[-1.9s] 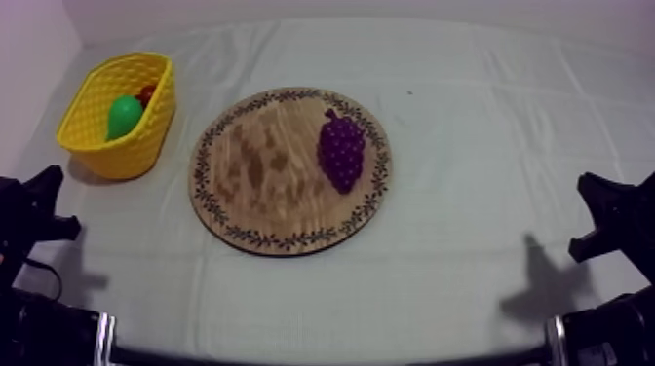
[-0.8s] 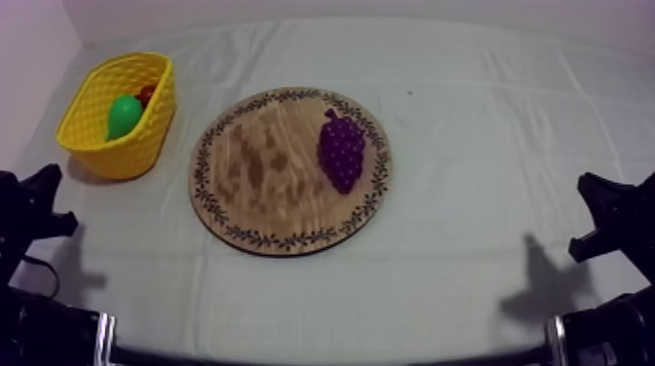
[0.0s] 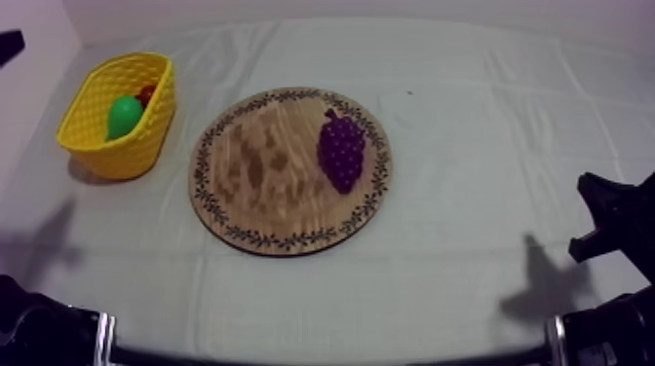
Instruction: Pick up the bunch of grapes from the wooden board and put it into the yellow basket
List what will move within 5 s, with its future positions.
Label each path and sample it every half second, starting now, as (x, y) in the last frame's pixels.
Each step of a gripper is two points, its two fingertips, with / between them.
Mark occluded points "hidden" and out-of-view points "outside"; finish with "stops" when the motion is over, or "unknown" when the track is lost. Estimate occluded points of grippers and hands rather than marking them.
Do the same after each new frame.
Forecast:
purple bunch of grapes: (342, 151) (342, 151) (342, 151) (342, 151) (342, 151) (342, 151) (342, 151) (342, 151) (342, 151) (338, 153) (321, 138)
robot's left gripper: (27, 45)/(27, 45) outside outside (275, 20)/(275, 20) (314, 84)/(314, 84) (299, 101)/(352, 112) (298, 108)/(372, 122) (305, 132)/(374, 142) (310, 141)/(372, 152) (315, 151)/(360, 162) (304, 132)/(347, 141)

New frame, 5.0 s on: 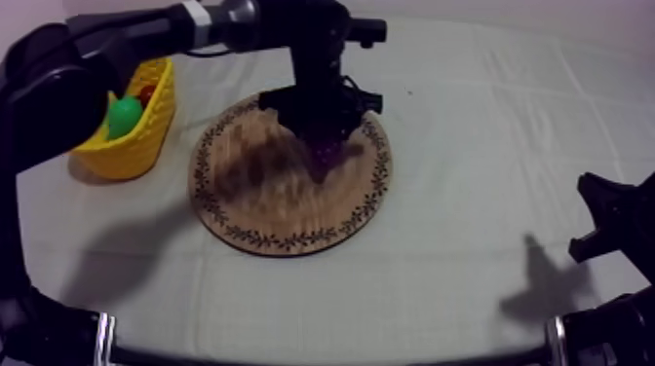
purple bunch of grapes: (321, 138) (224, 89) (135, 42) (109, 59) (102, 83) (114, 116) (122, 133) stops
robot's left gripper: (304, 132)/(347, 141) (228, 100)/(274, 107) (125, 31)/(169, 30) (98, 53)/(138, 50) (97, 85)/(135, 82) (82, 86)/(135, 82) (72, 46)/(81, 44) (46, 77)/(46, 77) (44, 152)/(44, 152) (42, 161)/(42, 161) (38, 159)/(38, 159)

